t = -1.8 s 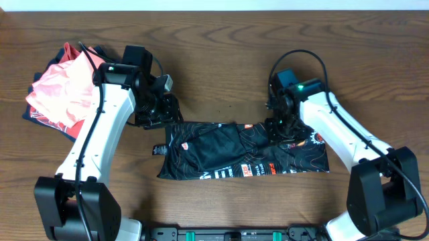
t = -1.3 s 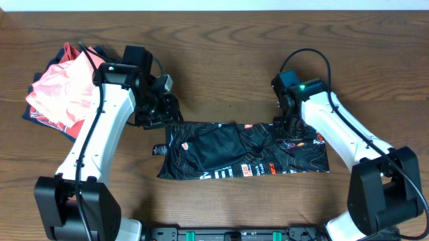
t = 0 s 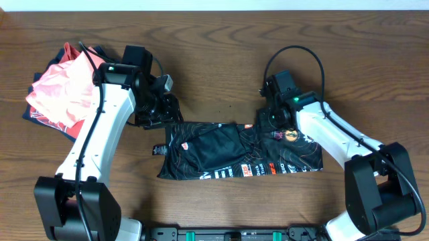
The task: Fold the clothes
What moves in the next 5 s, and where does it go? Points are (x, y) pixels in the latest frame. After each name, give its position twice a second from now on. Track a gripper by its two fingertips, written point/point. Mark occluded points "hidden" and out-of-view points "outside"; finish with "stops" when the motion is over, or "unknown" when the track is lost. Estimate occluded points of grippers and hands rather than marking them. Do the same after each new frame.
black printed jersey: (240, 150) (240, 150) (240, 150) (240, 150) (240, 150) (240, 151) (240, 151) (241, 151) (237, 150) (213, 146) (227, 148)
robot's left gripper: (167, 124)/(182, 122) (167, 124)/(182, 122) (166, 124)/(183, 122) (165, 132)/(183, 129) (163, 134)/(185, 130) (162, 133)/(185, 129) (163, 140)/(188, 136) (163, 154)/(186, 150) (176, 154)/(177, 154) (151, 130)/(152, 130) (230, 140)/(231, 140)
robot's right gripper: (259, 124)/(268, 123) (270, 138)/(286, 136) (263, 156)/(267, 155) (260, 169)/(267, 167) (258, 170)/(269, 167) (263, 170)/(273, 167) (290, 158)/(304, 158) (298, 156)/(312, 157) (304, 155)/(318, 156) (326, 144)/(347, 151) (323, 144)/(344, 150)

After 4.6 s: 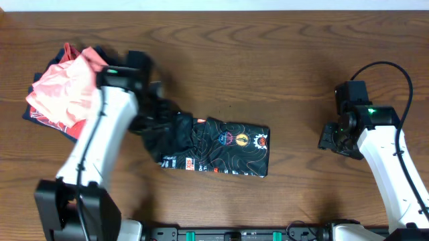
black printed jersey: (208, 145) (231, 149) (240, 150) (242, 150) (242, 150) (242, 150) (242, 150) (245, 151) (205, 125) (115, 78) (86, 71)
robot's left gripper: (163, 130)/(164, 130) (241, 143)/(241, 143) (261, 144)/(273, 149) (203, 105)/(218, 106) (170, 101)/(187, 97) (170, 104)/(192, 99) (192, 117)/(217, 116) (221, 137)/(236, 140) (195, 117)/(196, 117) (90, 62)/(91, 62) (20, 83)/(40, 75)
robot's right gripper: (325, 144)/(346, 150) (323, 144)/(343, 150) (319, 143)/(340, 150) (275, 139)/(293, 137) (245, 160)/(256, 157) (299, 162)/(311, 162) (304, 154)/(319, 156) stops

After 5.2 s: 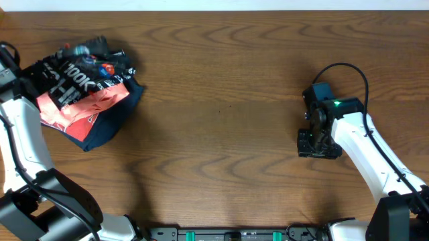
robot's left gripper: (7, 95)/(41, 76) (52, 68)/(81, 55) (143, 111)/(173, 108) (131, 126)/(166, 126) (107, 157)/(149, 162) (103, 165)/(145, 171) stops
robot's right gripper: (304, 154)/(320, 155) (287, 135)/(320, 140) (292, 119)/(324, 124) (316, 120)/(352, 125) (327, 148)/(366, 153) (324, 162)/(363, 167) (326, 154)/(366, 155) (314, 133)/(353, 130) (306, 138)/(343, 131) stops

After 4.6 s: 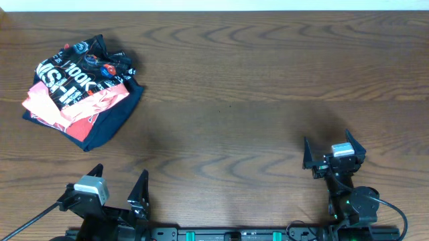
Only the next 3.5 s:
robot's left gripper: (103, 165)/(146, 171) (103, 165)/(146, 171) (103, 165)/(146, 171) (92, 174)/(135, 170) (98, 136)/(137, 132) (109, 137)/(144, 134) stops

